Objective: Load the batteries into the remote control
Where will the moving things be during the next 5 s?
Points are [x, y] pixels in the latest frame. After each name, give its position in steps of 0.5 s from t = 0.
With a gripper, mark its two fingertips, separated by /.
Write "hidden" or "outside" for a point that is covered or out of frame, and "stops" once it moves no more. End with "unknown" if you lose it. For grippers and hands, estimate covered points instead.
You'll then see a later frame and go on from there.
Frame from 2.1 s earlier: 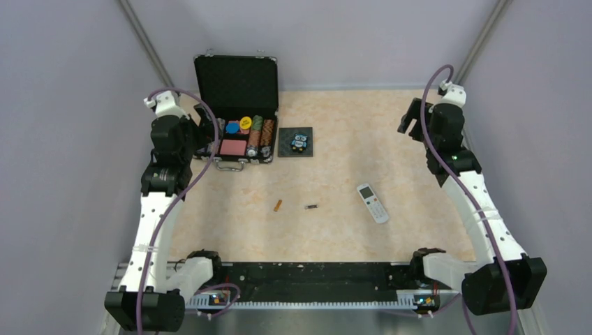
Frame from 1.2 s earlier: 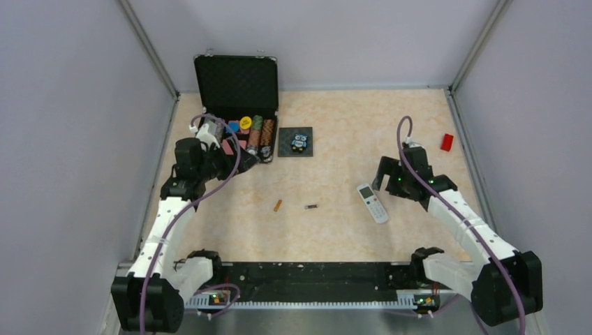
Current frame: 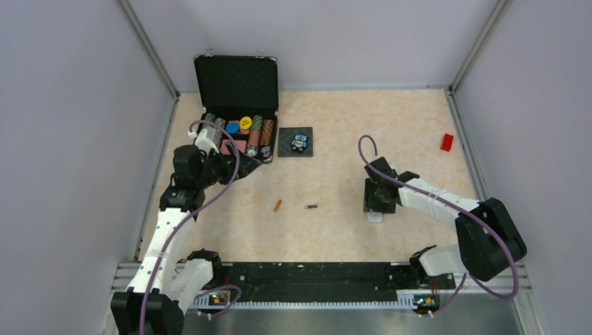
white remote control: [375, 201] [331, 177] [293, 155] [288, 153] [287, 153] [281, 159] [277, 164] [275, 159] [274, 159] [273, 166] [265, 157]
white battery cover: hidden hidden [296, 168] [292, 167] [292, 166] [286, 170] [281, 173] [281, 171] [282, 173] [280, 180] [273, 170]
robot's left gripper: [243, 169]/[259, 162] [255, 158]/[267, 153] [283, 146]/[289, 143] [293, 140]/[294, 138] [287, 143]/[292, 139] [274, 156]/[281, 148] [272, 160]/[279, 152] [271, 157]/[281, 147] [277, 148]/[279, 144] [278, 153]/[279, 152] [263, 144]/[266, 143]
robot's right gripper: [367, 210]/[379, 211] [321, 185]/[329, 187] [291, 167]/[293, 168] [287, 164]/[287, 167] [286, 163]/[290, 167] [273, 172]/[288, 165] [279, 178]/[285, 176] [275, 175]/[279, 174] [273, 177]/[275, 178] [276, 180]/[280, 181] [297, 162]/[302, 166]

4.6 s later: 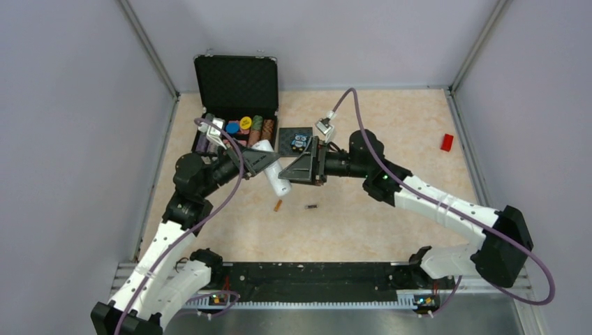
white remote control: [273, 167] [262, 154] [259, 145] [264, 144] [265, 145] [265, 146] [265, 147] [264, 148] [264, 148] [265, 151] [266, 155]
white battery cover: [279, 182] [271, 166] [269, 156] [274, 155] [275, 156] [276, 157] [275, 158] [275, 159] [274, 159] [274, 162] [275, 166]
robot's left gripper: [276, 154]/[278, 153] [258, 139]/[261, 138] [260, 132]/[263, 129] [264, 132]/[267, 130] [265, 132]/[267, 130] [265, 132]/[267, 131] [266, 134]/[268, 133] [266, 137]/[268, 135] [263, 135]/[265, 133] [268, 145]/[270, 143] [265, 146]/[268, 144]
robot's right gripper: [279, 174]/[286, 178] [297, 160]/[303, 164] [285, 153]/[289, 158] [277, 155]/[280, 161] [279, 156]/[281, 161] [282, 160]/[283, 162] [282, 159]/[283, 161] [283, 161]/[284, 163] [281, 157]/[282, 159] [279, 155]/[279, 157] [283, 160]/[285, 166]

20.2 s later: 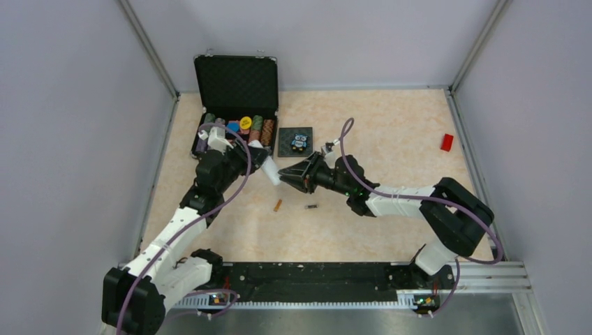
white remote control: [266, 163] [266, 163] [268, 168] [265, 174] [258, 168] [248, 164] [237, 162] [234, 162] [239, 161] [251, 161] [261, 166]
white battery cover: [273, 174] [273, 173] hidden [320, 192] [320, 192] hidden hidden hidden hidden [320, 192] [320, 192]
robot's left gripper: [267, 152]/[270, 150] [265, 151]/[268, 149] [264, 155]/[268, 153] [262, 164]/[266, 161] [257, 158]/[261, 156] [261, 152]/[264, 152] [233, 151]/[237, 149] [231, 152]/[235, 150] [233, 152]/[237, 150] [256, 149]/[259, 148] [267, 155]/[269, 152]
robot's right gripper: [279, 172]/[280, 177] [278, 170]/[279, 175] [277, 170]/[278, 175] [296, 171]/[298, 177] [306, 173]/[314, 173] [307, 199]/[315, 192] [303, 207]/[309, 198] [306, 208]/[310, 202] [309, 203]/[310, 202] [300, 159]/[301, 158] [275, 163]/[276, 162]

